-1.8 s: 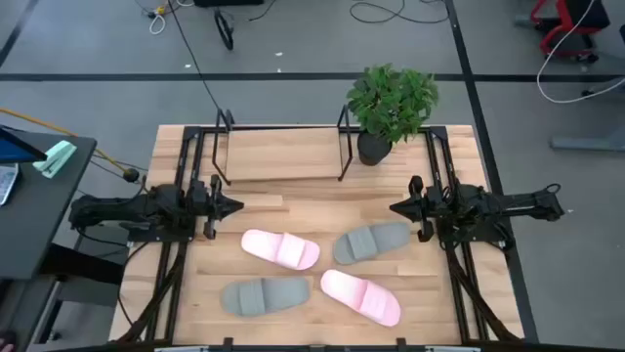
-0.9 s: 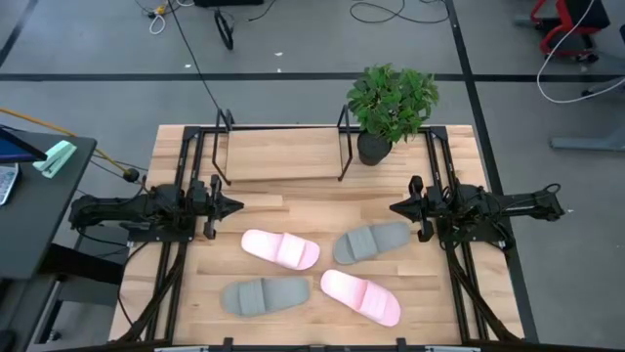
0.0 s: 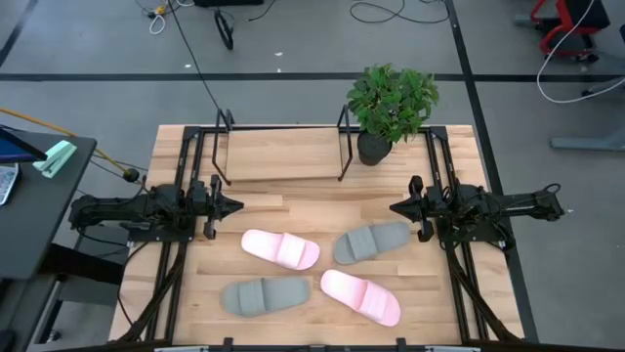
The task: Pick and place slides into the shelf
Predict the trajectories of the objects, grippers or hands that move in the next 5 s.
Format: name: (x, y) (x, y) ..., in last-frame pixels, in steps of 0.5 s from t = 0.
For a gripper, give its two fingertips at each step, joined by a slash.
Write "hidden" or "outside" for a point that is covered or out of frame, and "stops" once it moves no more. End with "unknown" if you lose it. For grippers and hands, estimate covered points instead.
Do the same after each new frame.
robot's right gripper: (389, 208)/(389, 208) (389, 208)/(389, 208) (389, 208)/(389, 208) (389, 208)/(389, 207) (389, 209)/(389, 208) (383, 215)/(383, 211) (379, 229)/(379, 225) (384, 234)/(388, 228) (399, 226)/(405, 220) (408, 222)/(416, 216) (406, 224)/(416, 218)

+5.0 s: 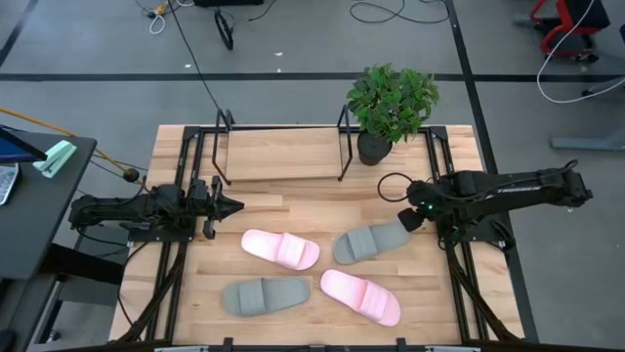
gray slide sandal: (372, 242) (372, 242) (372, 242) (369, 244) (357, 236) (345, 248) (316, 225) (301, 197) (284, 180) (266, 171) (274, 175)
robot's right gripper: (406, 224)/(416, 218) (406, 230)/(417, 225) (400, 236)/(411, 233) (402, 232)/(403, 232) (392, 216)/(393, 215) (367, 213)/(367, 211) (333, 187)/(333, 185) (316, 159)/(316, 157) (293, 145)/(293, 143) (282, 134)/(282, 132) (289, 140)/(290, 139)

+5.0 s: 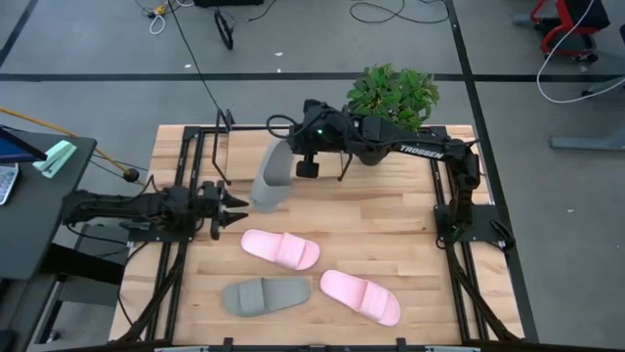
gray slide sandal: (274, 175) (270, 177) (273, 176) (274, 178) (275, 180) (276, 181) (272, 180) (268, 180) (262, 179) (252, 178) (242, 176)
robot's left gripper: (248, 205)/(248, 214) (250, 205)/(251, 213) (245, 209)/(247, 215) (247, 204)/(251, 210) (249, 203)/(256, 214) (251, 202)/(259, 215) (251, 202)/(260, 214) (251, 197)/(260, 208) (253, 201)/(254, 203) (248, 206)/(249, 207) (237, 205)/(238, 205)
robot's right gripper: (289, 140)/(290, 139) (288, 138)/(289, 137) (291, 140)/(291, 138) (290, 142)/(290, 141) (288, 143)/(289, 141) (290, 142)/(290, 140) (291, 139)/(291, 137) (287, 145)/(287, 144) (284, 154)/(284, 146) (286, 165)/(284, 152) (293, 168)/(291, 155)

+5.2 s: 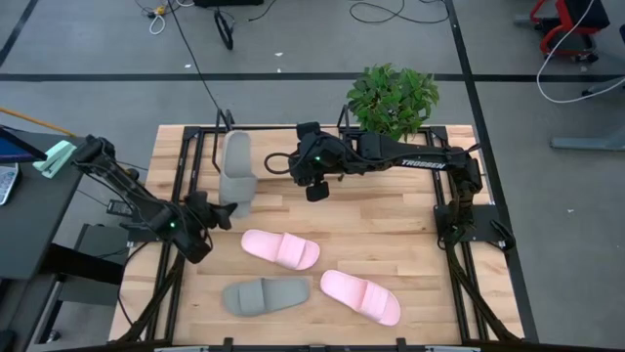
gray slide sandal: (237, 174) (239, 178) (252, 175) (255, 169) (252, 166) (250, 165) (247, 163) stops
robot's left gripper: (235, 204)/(236, 204) (242, 207)/(242, 207) (253, 203)/(254, 203) (255, 196)/(256, 196) (252, 192)/(253, 191) (251, 192)/(252, 191) (250, 188)/(251, 187) (249, 186)/(251, 185) (249, 188)/(253, 185) (250, 191)/(256, 188) (252, 197)/(258, 193)
robot's right gripper: (293, 169)/(291, 156) (293, 171)/(291, 158) (293, 172)/(291, 160) (293, 172)/(291, 160) (295, 180)/(292, 167) (297, 181)/(295, 168) (298, 183)/(295, 171) (300, 184)/(297, 172) (301, 185)/(298, 173) stops

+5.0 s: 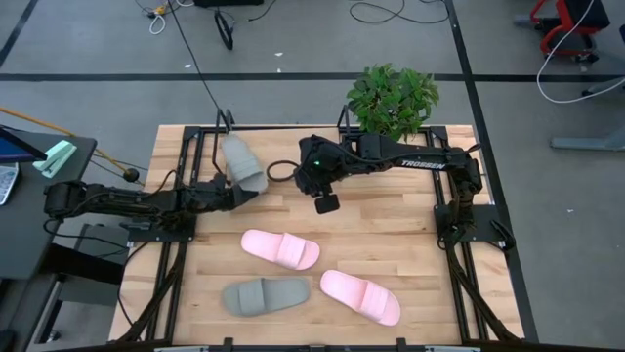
robot's left gripper: (252, 197)/(258, 193) (253, 198)/(259, 195) (257, 198)/(261, 196) (260, 208)/(260, 208) (259, 234)/(258, 242) (255, 250)/(253, 261) (253, 251)/(252, 263) (240, 272)/(233, 288) stops
robot's right gripper: (302, 189)/(299, 177) (308, 194)/(305, 182) (311, 195)/(307, 183) (321, 211)/(317, 200) (326, 239)/(322, 227) (331, 277)/(330, 265) (311, 283)/(316, 274) (301, 284)/(308, 278) (300, 284)/(307, 278) (304, 292)/(311, 286) (302, 300)/(309, 295)

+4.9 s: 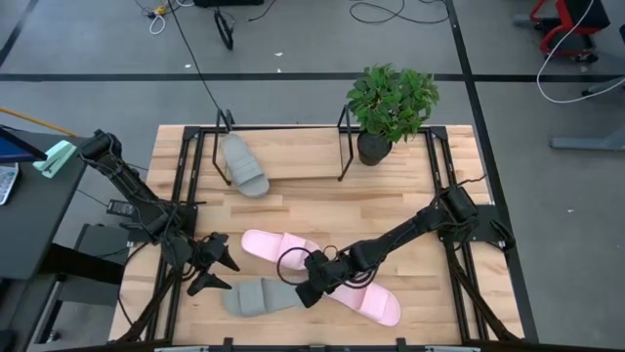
gray slide sandal: (265, 295) (265, 295) (263, 296) (259, 300) (266, 298) (284, 278) (299, 249) (300, 220) (300, 191) (305, 180) (302, 177)
robot's left gripper: (238, 271)/(231, 288) (238, 271)/(231, 288) (238, 270)/(231, 287) (237, 268)/(231, 285) (237, 268)/(231, 285) (237, 268)/(231, 285) (240, 266)/(234, 282) (249, 252)/(246, 268) (257, 228)/(259, 243) (259, 209)/(264, 222) (258, 198)/(265, 210)
robot's right gripper: (304, 298)/(311, 292) (295, 296)/(304, 288) (297, 294)/(308, 285) (294, 299)/(303, 291) (302, 288)/(304, 286) (323, 265)/(325, 263) (331, 221)/(331, 219) (320, 197)/(319, 195) (315, 164)/(314, 162) (316, 142)/(315, 140) (312, 145)/(311, 142)

